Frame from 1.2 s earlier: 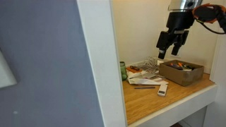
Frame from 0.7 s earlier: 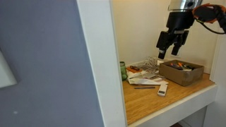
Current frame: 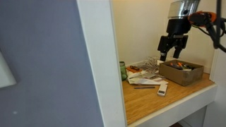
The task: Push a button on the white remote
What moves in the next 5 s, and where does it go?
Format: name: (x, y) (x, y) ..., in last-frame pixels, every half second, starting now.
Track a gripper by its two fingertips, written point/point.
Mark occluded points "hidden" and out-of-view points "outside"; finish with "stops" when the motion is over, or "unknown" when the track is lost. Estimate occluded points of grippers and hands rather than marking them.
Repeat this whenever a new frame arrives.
gripper: (175, 58)/(163, 61) (171, 71)/(161, 72) (169, 80)/(164, 80) (166, 82)/(166, 82) (166, 83)/(166, 83) (167, 87)/(167, 87) (166, 87)/(166, 87) (165, 88)/(165, 88) stops

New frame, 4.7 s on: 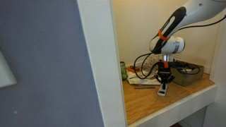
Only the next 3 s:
gripper: (164, 89)/(164, 89) (165, 88)/(164, 88) (165, 74)/(165, 74) (161, 64)/(158, 64) (168, 57)/(159, 59) (177, 53)/(165, 56) (177, 53)/(165, 57)

